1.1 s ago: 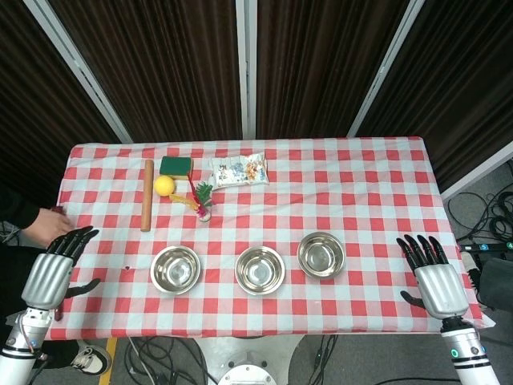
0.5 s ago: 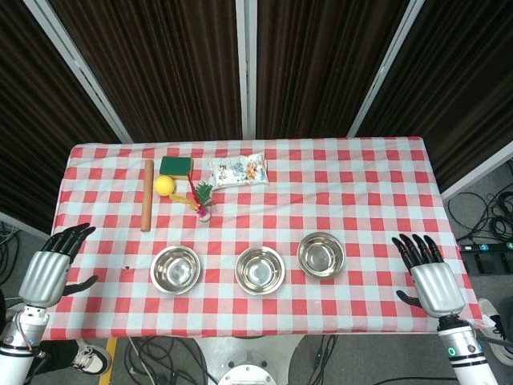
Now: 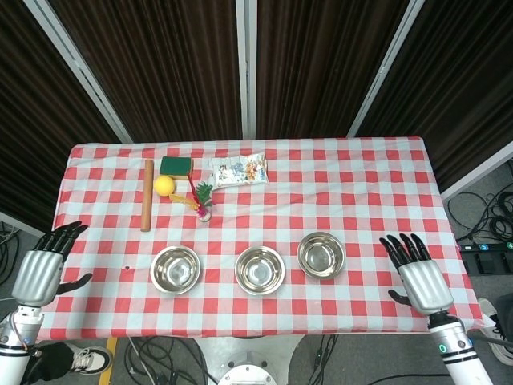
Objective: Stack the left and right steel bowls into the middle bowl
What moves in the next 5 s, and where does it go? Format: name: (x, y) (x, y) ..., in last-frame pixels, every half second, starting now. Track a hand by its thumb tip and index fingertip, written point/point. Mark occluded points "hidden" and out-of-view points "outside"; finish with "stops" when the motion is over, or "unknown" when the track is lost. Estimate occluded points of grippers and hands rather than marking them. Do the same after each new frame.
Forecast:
steel bowl: (321, 255) (321, 255) (321, 255) (319, 254) (322, 251) (311, 248) (272, 259) (259, 272) stops
left robot hand: (91, 275)/(88, 226) (91, 276)/(88, 226) (88, 276)/(85, 227) (86, 276)/(83, 227) (86, 276)/(82, 227) (85, 275)/(80, 227) (81, 274)/(74, 225) (81, 275)/(74, 226) (100, 287)/(105, 240) (139, 303)/(156, 265) (160, 306)/(179, 279)
right robot hand: (389, 291)/(380, 239) (363, 290)/(342, 247) (339, 283)/(319, 253) (327, 279)/(313, 259) (324, 276)/(311, 258) (312, 273)/(300, 256) (279, 283)/(266, 267) (291, 281)/(269, 258) (333, 264)/(304, 218) (368, 252)/(352, 196) (374, 248)/(359, 192)

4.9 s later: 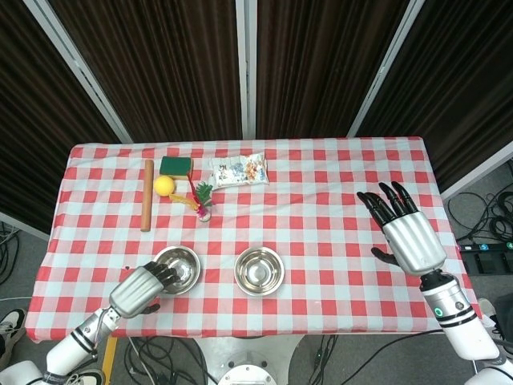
steel bowl: (176, 269) (176, 269) (175, 269) (173, 268) (181, 267) (189, 265) (229, 268) (250, 268) (258, 269) stops
left robot hand: (159, 306)/(177, 278) (165, 304)/(182, 280) (168, 299)/(183, 281) (168, 293)/(183, 278) (171, 291)/(187, 277) (178, 290)/(194, 274) (219, 291)/(234, 277) (240, 289)/(255, 276) (243, 282)/(262, 265) (174, 262)/(195, 233) (110, 260)/(117, 220)
right robot hand: (372, 249)/(357, 193) (378, 245)/(366, 188) (382, 245)/(371, 188) (384, 244)/(374, 186) (386, 243)/(376, 185) (390, 237)/(384, 179) (399, 228)/(400, 163) (410, 222)/(420, 156) (416, 221)/(429, 153) (409, 234)/(414, 170) (416, 264)/(414, 204)

